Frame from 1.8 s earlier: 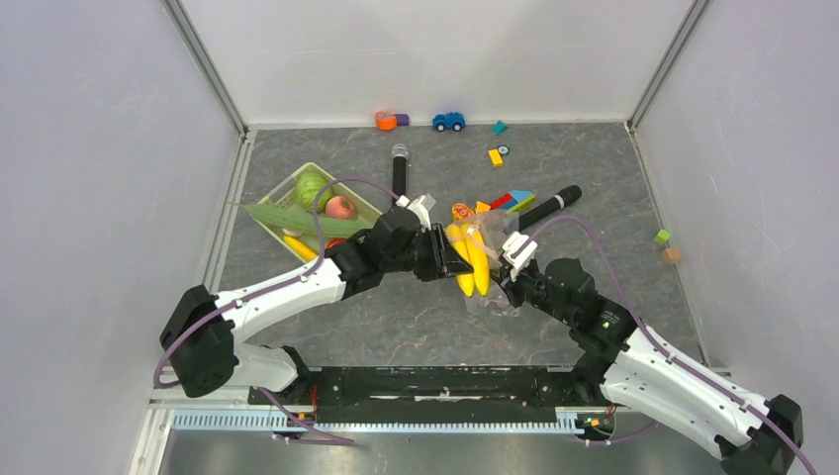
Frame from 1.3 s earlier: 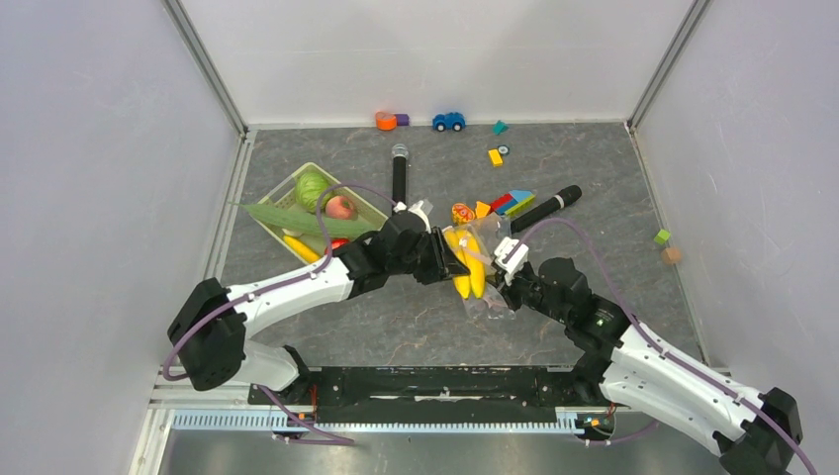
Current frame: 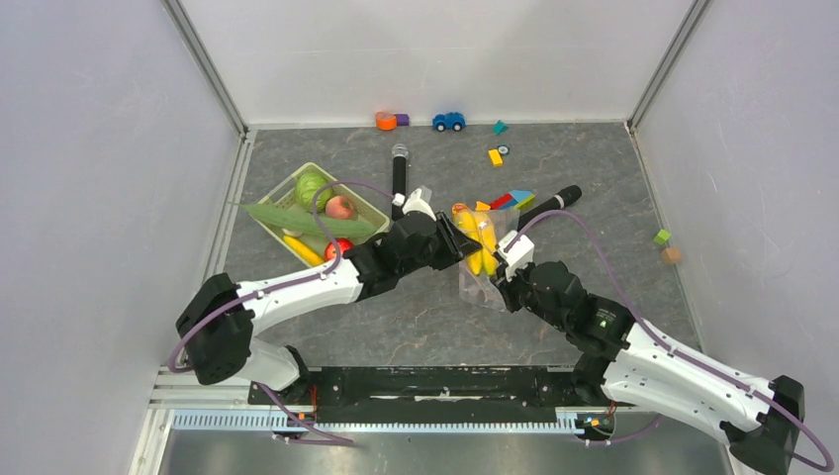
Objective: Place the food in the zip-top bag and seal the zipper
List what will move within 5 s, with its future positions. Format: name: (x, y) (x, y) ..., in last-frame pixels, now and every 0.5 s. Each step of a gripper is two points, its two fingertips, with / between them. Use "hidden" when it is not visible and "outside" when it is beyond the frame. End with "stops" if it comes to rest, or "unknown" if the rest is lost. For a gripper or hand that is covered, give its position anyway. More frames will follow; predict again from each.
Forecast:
yellow banana bunch: (477, 243) (480, 249) (482, 247) (484, 246) (482, 245) (483, 253) (488, 270) (510, 284) (551, 291) hidden hidden
clear zip-top bag: (485, 260) (477, 269) (481, 272) (480, 269) (478, 265) (485, 265) (498, 267) (515, 269) (525, 272) (516, 276) (518, 273)
robot's left gripper: (473, 250)/(480, 246) (475, 254)/(484, 252) (468, 256)/(503, 259) (422, 247)/(459, 252) (446, 247)/(446, 247) (487, 255)/(487, 255) (476, 247)/(476, 247) (522, 249)/(522, 249) (452, 256)/(483, 269) (341, 220)/(377, 208) (263, 221)/(287, 191)
robot's right gripper: (490, 278)/(490, 278) (484, 279)/(484, 279) (495, 268)/(495, 268) (494, 265)/(494, 265) (491, 267)/(491, 267) (523, 237)/(523, 237) (529, 247)/(531, 246) (560, 232)/(560, 231) (508, 267)/(508, 267) (496, 258)/(497, 258) (500, 259)/(502, 258)

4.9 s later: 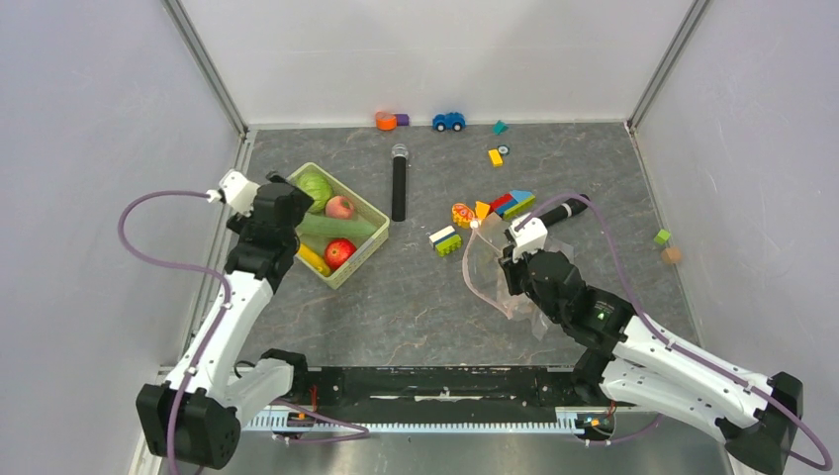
long green gourd: (304, 220) (304, 220) (304, 220) (304, 220) (304, 220) (305, 220) (309, 214) (295, 201) (318, 185) (369, 184) (423, 199)
robot's left gripper: (268, 221)/(293, 191) (239, 226)/(256, 195) (241, 227)/(256, 200) (244, 220)/(253, 205) (249, 216)/(255, 204) (253, 210)/(257, 203) (245, 198)/(250, 191) (236, 184)/(240, 178) (258, 153)/(262, 149) (327, 141)/(332, 141) (386, 144)/(392, 145)
robot's right gripper: (500, 259)/(502, 258) (500, 259)/(502, 258) (502, 258)/(503, 257) (502, 258)/(504, 257) (504, 256)/(505, 255) (505, 255)/(507, 254) (505, 255)/(507, 254) (505, 255)/(507, 254) (505, 255)/(507, 254) (512, 246)/(512, 246) (502, 244)/(502, 244)

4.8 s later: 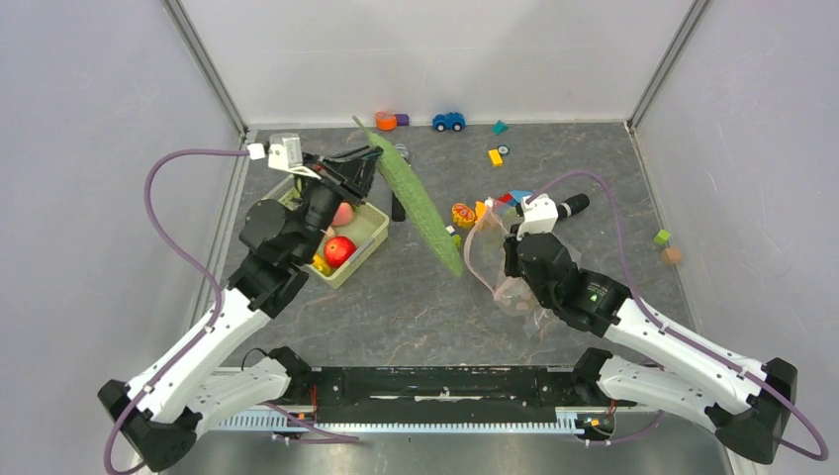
yellow banana bunch: hidden (537, 291) (530, 287) (527, 287) (533, 291) (525, 308) (505, 330) (504, 320) (500, 308) (499, 300) (519, 279)
clear zip-top bag: (518, 268) (513, 272) (505, 269) (503, 270) (506, 274) (500, 288) (486, 306) (485, 299) (486, 287) (486, 284) (505, 267)
long green gourd: (416, 201) (439, 194) (462, 219) (486, 257) (498, 271) (497, 296) (481, 324) (483, 316) (483, 303) (482, 291) (503, 266)
robot's left gripper: (373, 145)/(378, 146) (404, 145)/(410, 145) (431, 172)/(436, 173) (466, 207)/(470, 208) (480, 218)/(484, 220) (491, 238)/(495, 241) (492, 250)/(496, 253) (482, 248)/(508, 267) (495, 235)/(519, 257) (500, 223)/(513, 235) (479, 206)/(491, 214)
robot's right gripper: (506, 242)/(506, 242) (498, 244)/(498, 244) (497, 235)/(497, 235) (495, 226)/(495, 226) (496, 224)/(496, 224) (493, 217)/(493, 217) (486, 214)/(486, 214) (503, 222)/(503, 222) (518, 213)/(518, 213) (512, 219)/(512, 219) (528, 215)/(528, 215)

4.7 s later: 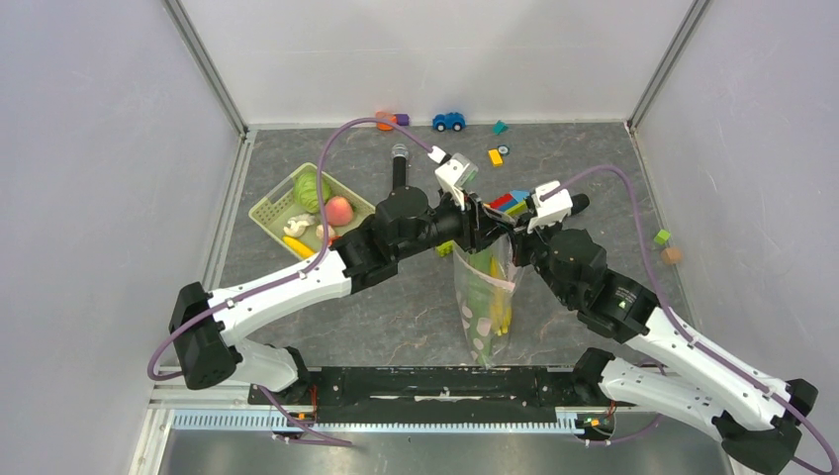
yellow banana bunch: (499, 298) (540, 273) (579, 295) hidden hidden hidden hidden hidden (546, 294) (541, 289) (535, 277)
clear zip-top bag: (486, 287) (523, 257) (547, 268) (530, 286) (529, 289) (528, 290) (528, 291) (527, 291) (523, 291) (521, 291) (517, 284)
long green gourd: (481, 286) (525, 259) (557, 282) (540, 293) (540, 295) (541, 296) (541, 298) (540, 298) (533, 296) (526, 291) (523, 285)
round green cabbage: (312, 192) (312, 192) (312, 192) (312, 192) (311, 192) (326, 186) (382, 182) (471, 248) (495, 284) (504, 301) (522, 304)
robot's left gripper: (503, 217)/(512, 225) (398, 176)/(417, 181) (299, 217)/(331, 200) (285, 203)/(316, 188) (298, 200)/(322, 190) (306, 194)/(307, 194) (392, 192)/(393, 192) (471, 266)/(471, 267) (484, 281)/(484, 282) (489, 292)/(495, 310) (471, 257)/(493, 292)
robot's right gripper: (508, 222)/(508, 222) (563, 204)/(563, 204) (562, 222)/(562, 222) (524, 239)/(524, 239) (517, 239)/(517, 239) (517, 241)/(517, 241) (522, 242)/(522, 242) (517, 244)/(517, 244) (504, 237)/(504, 237) (496, 237)/(496, 237) (505, 233)/(505, 233)

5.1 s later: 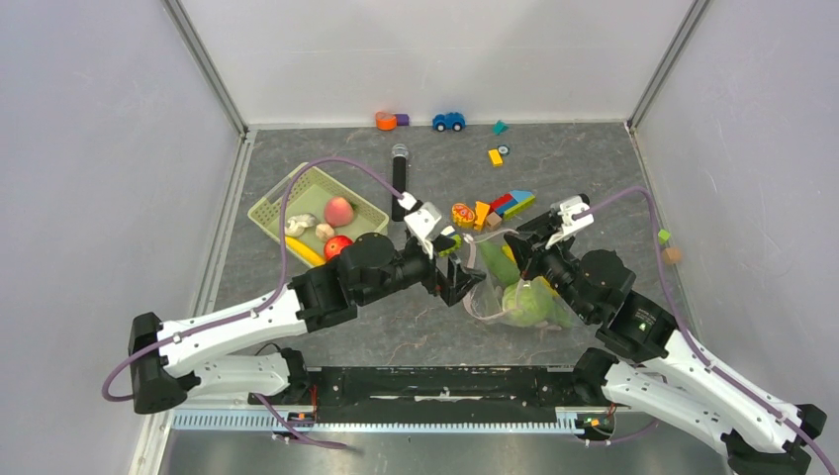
yellow banana bunch: (532, 273) (533, 273) (505, 277) (479, 280) (471, 279) (474, 276) (498, 261) (517, 257) (519, 261) (518, 270) (521, 280)
clear zip-top bag: (515, 281) (514, 281) (503, 276) (492, 271) (488, 270) (493, 272) (505, 259) (513, 255) (513, 256) (505, 257) (503, 261)
long green gourd: (522, 283) (521, 281) (501, 273) (483, 271) (477, 279) (482, 277) (498, 261) (510, 257) (509, 257) stops
round green cabbage: (527, 303) (528, 301) (509, 302) (493, 303) (495, 303) (499, 300) (504, 293) (511, 292) (511, 294) (504, 292) (499, 293)
robot's left gripper: (458, 244)/(485, 273) (474, 281)/(474, 281) (466, 238)/(466, 238) (469, 233)/(469, 233) (472, 230)/(472, 230) (493, 227)/(493, 227) (493, 217)/(493, 217) (431, 171)/(461, 198) (322, 202)/(358, 195) (313, 246)/(346, 233) (321, 247)/(352, 235)
robot's right gripper: (506, 233)/(506, 233) (507, 231)/(510, 230) (516, 243)/(530, 237) (521, 242)/(551, 229) (516, 246)/(546, 230) (513, 233)/(540, 222) (550, 212)/(550, 212) (548, 211)/(548, 211) (542, 220)/(542, 220) (529, 222)/(529, 222) (531, 240)/(531, 240)

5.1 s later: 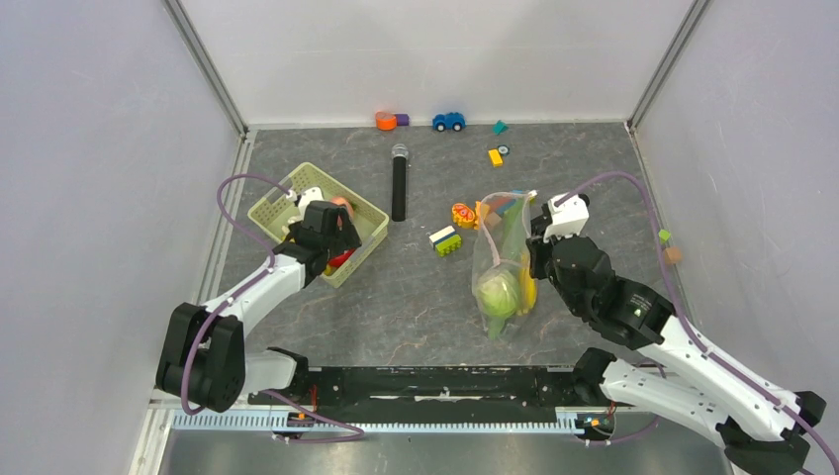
yellow banana bunch: (523, 283) (522, 288) (522, 289) (522, 289) (522, 290) (524, 295) (527, 300) (530, 304) (533, 308) (535, 309) hidden
clear zip-top bag: (503, 262) (499, 268) (498, 269) (498, 269) (498, 269) (500, 272) (503, 276) (505, 278) (507, 278) (508, 278) (491, 250)
long green gourd: (506, 264) (503, 268) (502, 269) (502, 269) (502, 270) (504, 274) (508, 277) (509, 281) (512, 285) (515, 286) (494, 247)
round green cabbage: (498, 294) (492, 296) (490, 297) (490, 297) (491, 297) (492, 301) (493, 302) (495, 305) (496, 306) (497, 306) (469, 271)
red tomato: (340, 252) (340, 252) (340, 250) (355, 234) (418, 205) (500, 215) (500, 234) (497, 240) (501, 244) (499, 252) (489, 235)
robot's left gripper: (322, 248)/(352, 236) (327, 249)/(351, 239) (331, 247)/(353, 238) (327, 232)/(349, 224) (407, 187)/(422, 193) (497, 204)/(512, 220) (489, 220)/(507, 236) (482, 221)/(509, 246) (467, 212)/(496, 238) (478, 223)/(491, 232) (479, 219)/(479, 219)

